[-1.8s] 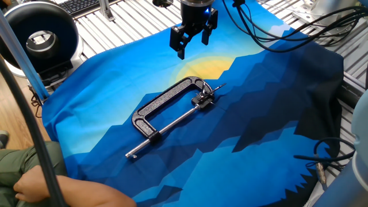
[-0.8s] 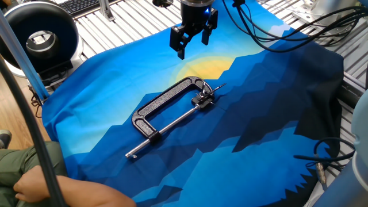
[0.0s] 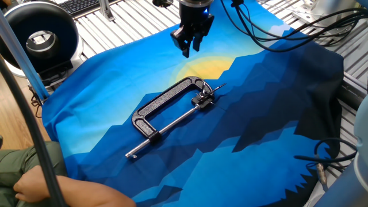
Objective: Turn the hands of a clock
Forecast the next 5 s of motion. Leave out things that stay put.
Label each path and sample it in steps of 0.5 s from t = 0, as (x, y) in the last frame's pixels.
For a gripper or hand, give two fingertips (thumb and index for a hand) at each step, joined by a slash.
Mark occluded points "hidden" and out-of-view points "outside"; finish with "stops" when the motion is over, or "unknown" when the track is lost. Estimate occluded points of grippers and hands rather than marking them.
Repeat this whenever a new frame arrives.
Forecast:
gripper: (190, 52)/(190, 52) (189, 52)/(189, 52) (189, 52)/(190, 52) (190, 52)/(190, 52) (190, 53)/(191, 53) (193, 54)/(193, 53) (195, 55)/(196, 54) (189, 60)/(189, 60) (188, 64)/(188, 64) stops

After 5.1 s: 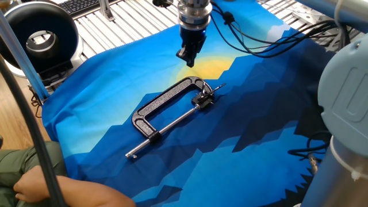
gripper: (189, 66)/(189, 65) (196, 67)/(196, 67) (202, 70)/(202, 70) (208, 71)/(208, 71) (205, 78)/(206, 77) (209, 82)/(210, 82) (212, 83)/(212, 83) (213, 82)/(214, 82) (219, 83)/(219, 83) (221, 84)/(221, 83) (218, 83)/(218, 83)

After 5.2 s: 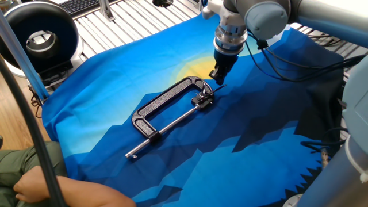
thin black clock hand: (214, 91) (216, 93) (217, 95) (217, 99) (217, 101) (216, 104) (214, 106) stops
human hand: (17, 196)/(21, 192) (17, 196)/(21, 192) (17, 196)/(21, 192) (17, 196)/(21, 192) (17, 196)/(21, 192) (17, 196)/(21, 192) (17, 196)/(21, 192) (17, 196)/(21, 192) (13, 192)/(17, 188) (16, 177)/(20, 172) (35, 200)/(34, 194)
gripper: (218, 84)/(218, 84) (220, 90)/(221, 89) (224, 94)/(225, 94) (224, 101)/(224, 100) (223, 105)/(224, 104) (221, 108)/(221, 108) (218, 110)/(218, 110) (216, 111)/(216, 110) (222, 108)/(222, 108) (231, 99)/(231, 99) (228, 85)/(228, 84)

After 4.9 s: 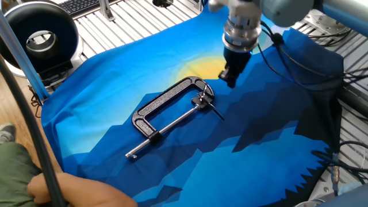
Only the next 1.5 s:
human hand: (35, 200)/(34, 194) (39, 201)/(38, 194) (44, 202)/(42, 195) (49, 203)/(47, 195)
gripper: (230, 87)/(231, 87) (221, 78)/(221, 78) (225, 66)/(226, 66) (228, 60)/(228, 60)

